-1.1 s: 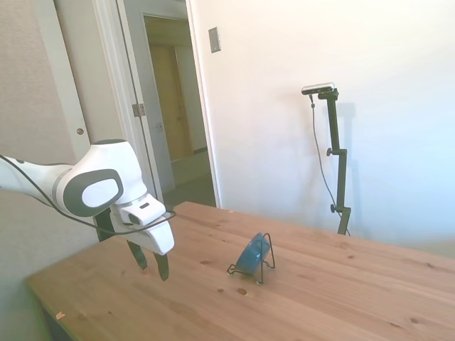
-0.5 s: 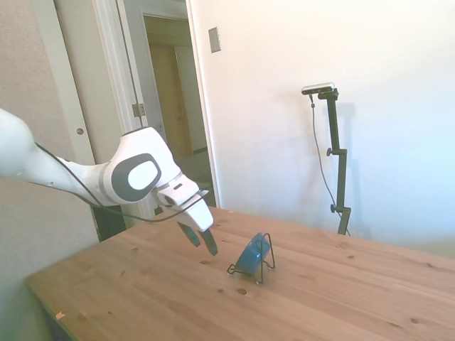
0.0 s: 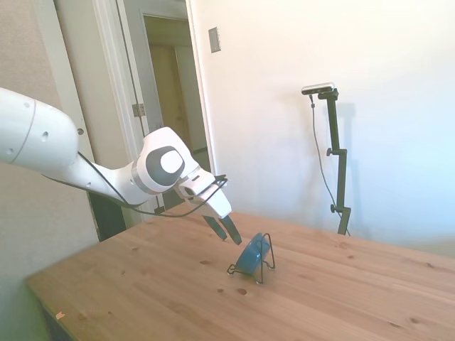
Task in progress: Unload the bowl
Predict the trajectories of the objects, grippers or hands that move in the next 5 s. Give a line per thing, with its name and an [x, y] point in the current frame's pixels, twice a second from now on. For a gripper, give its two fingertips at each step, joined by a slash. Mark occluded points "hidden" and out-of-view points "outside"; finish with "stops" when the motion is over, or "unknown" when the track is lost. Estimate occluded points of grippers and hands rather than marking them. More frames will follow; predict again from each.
blue bowl: [252, 254] [252, 254] [252, 254] [252, 254] [252, 254] [252, 253] [251, 250] [230, 242] [202, 237] [184, 244] [186, 247]
gripper: [239, 241]/[226, 237] [249, 245]/[239, 242] [255, 253]/[245, 248] [257, 256]/[247, 252] [254, 252]/[248, 250] [253, 251]/[251, 250] [251, 252]/[251, 252] [241, 238]/[241, 238] [203, 236]/[203, 236] [197, 245]/[197, 245] [199, 250]/[198, 249]

